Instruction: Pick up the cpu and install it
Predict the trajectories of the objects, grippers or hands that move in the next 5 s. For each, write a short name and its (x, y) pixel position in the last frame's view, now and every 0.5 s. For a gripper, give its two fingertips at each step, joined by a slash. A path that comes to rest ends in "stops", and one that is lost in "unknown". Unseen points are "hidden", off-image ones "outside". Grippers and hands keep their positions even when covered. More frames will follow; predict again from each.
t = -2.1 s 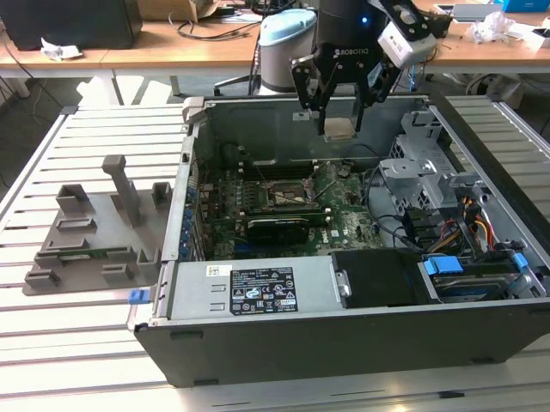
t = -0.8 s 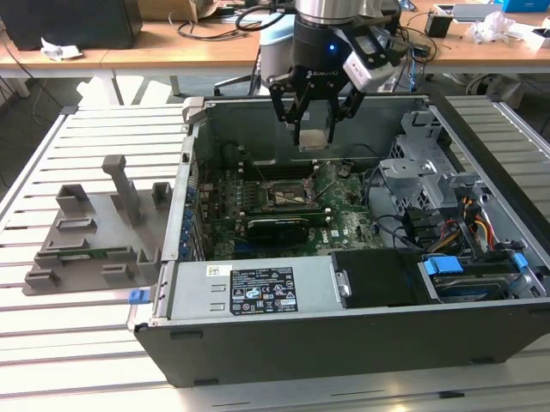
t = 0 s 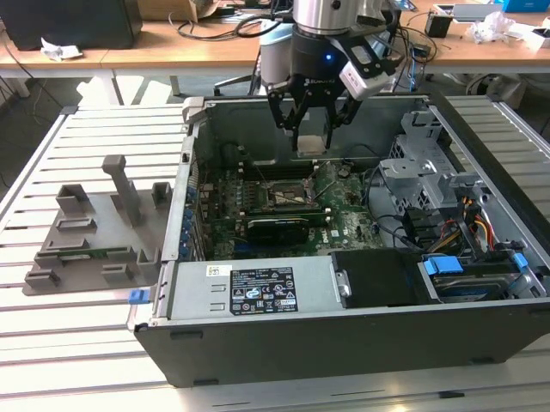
square silver CPU chip: (311, 145) (310, 150) (309, 155) (307, 156) (305, 157) (303, 158) stops
gripper: (328, 148)/(300, 150) (327, 153)/(299, 154) (326, 158)/(299, 159) (325, 160)/(298, 161) (319, 159)/(293, 160) (317, 160)/(290, 161) stops

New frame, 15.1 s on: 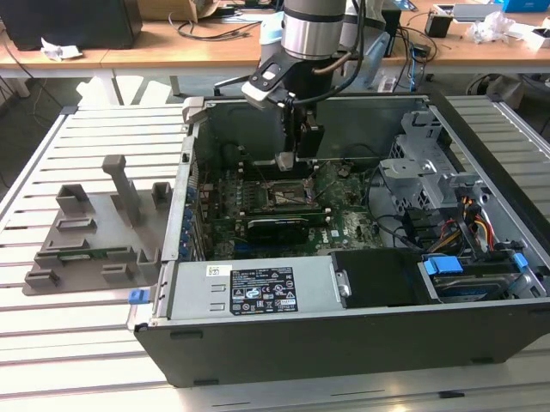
square silver CPU chip: (290, 160) (291, 160) (293, 160) (294, 160) (294, 161) (294, 162) (293, 164) (292, 166) (292, 168) stops

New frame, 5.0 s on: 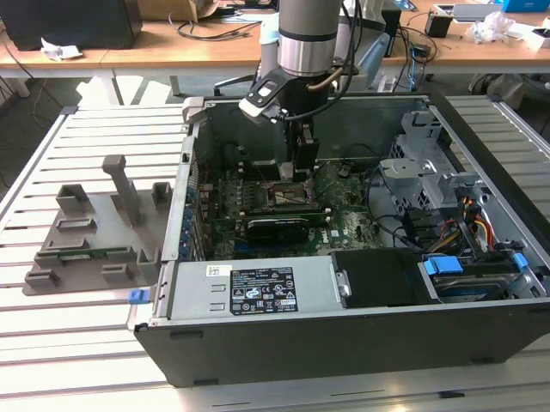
square silver CPU chip: (290, 171) (289, 174) (289, 178) (288, 182) (288, 185) (288, 187) (287, 188) stops
gripper: (302, 182)/(297, 166) (300, 183)/(295, 167) (299, 188)/(294, 172) (298, 193)/(294, 177) (297, 196)/(294, 180) (297, 199)/(293, 183) (296, 200)/(293, 184) stops

